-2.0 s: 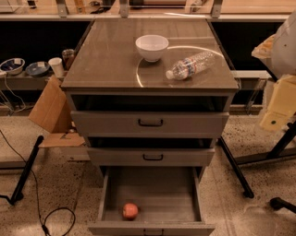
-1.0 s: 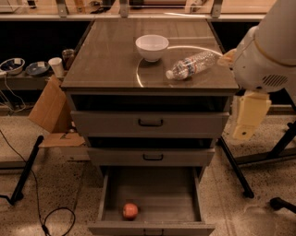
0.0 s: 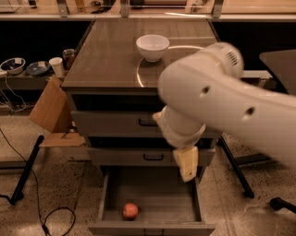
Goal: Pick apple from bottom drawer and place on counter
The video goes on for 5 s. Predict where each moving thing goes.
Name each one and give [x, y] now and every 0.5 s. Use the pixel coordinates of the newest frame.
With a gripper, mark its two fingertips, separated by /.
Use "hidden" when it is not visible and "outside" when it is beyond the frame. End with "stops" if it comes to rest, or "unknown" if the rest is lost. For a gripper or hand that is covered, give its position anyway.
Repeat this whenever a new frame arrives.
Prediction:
robot gripper with yellow fingers: [153, 116]/[187, 181] [136, 139]/[177, 193] [130, 147]/[173, 197] [124, 150]/[165, 193] [112, 154]/[152, 188] [99, 166]/[139, 188] [89, 175]/[131, 191] [93, 181]/[132, 194] [101, 187]/[138, 200] [103, 187]/[139, 200] [107, 191]/[142, 204]

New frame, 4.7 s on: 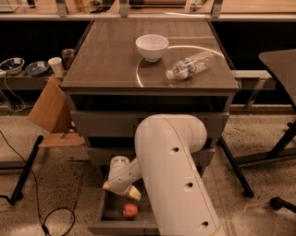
red apple: [130, 211] [130, 211] [130, 211] [130, 211] [130, 211] [130, 210] [132, 209] [133, 207] hidden [135, 175] [136, 170]
robot gripper with yellow fingers: [103, 188]/[139, 200] [108, 192]/[143, 206] [108, 198]/[142, 211] [106, 202]/[140, 215] [108, 204]/[141, 218] [115, 208]/[138, 218] [122, 208]/[139, 217] [125, 206]/[143, 215] [128, 205]/[148, 213] [125, 186]/[146, 192] [124, 172]/[146, 177]

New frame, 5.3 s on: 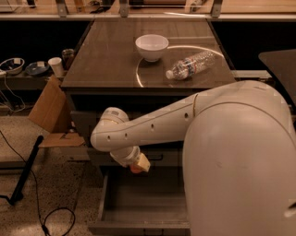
red apple: [136, 165] [139, 171] [141, 175] [146, 176] [161, 179] [171, 149] [181, 120] [171, 98] [160, 85] [154, 77] [151, 74]
robot gripper with yellow fingers: [125, 167]/[148, 171] [127, 175]/[151, 176] [129, 180]/[153, 179] [134, 182]/[159, 181] [147, 185]/[176, 184] [156, 155]/[188, 157] [164, 125]/[200, 129] [153, 103]/[189, 108] [141, 89]/[178, 95] [134, 78]/[172, 88] [131, 74]/[169, 85]

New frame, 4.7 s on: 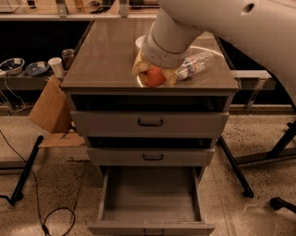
red apple: [153, 75] [150, 73] [145, 73] [140, 72] [135, 64] [127, 59] [121, 59] [118, 62] [119, 64] [120, 68] [121, 69]
robot gripper with yellow fingers: [133, 75]/[172, 86] [130, 73]/[167, 85] [126, 72]/[161, 86] [121, 70]/[154, 85] [117, 61]/[149, 77] [110, 56]/[141, 71] [105, 57]/[136, 70] [102, 61]/[133, 71] [103, 65]/[133, 73] [104, 68]/[133, 78] [105, 70]/[133, 80]

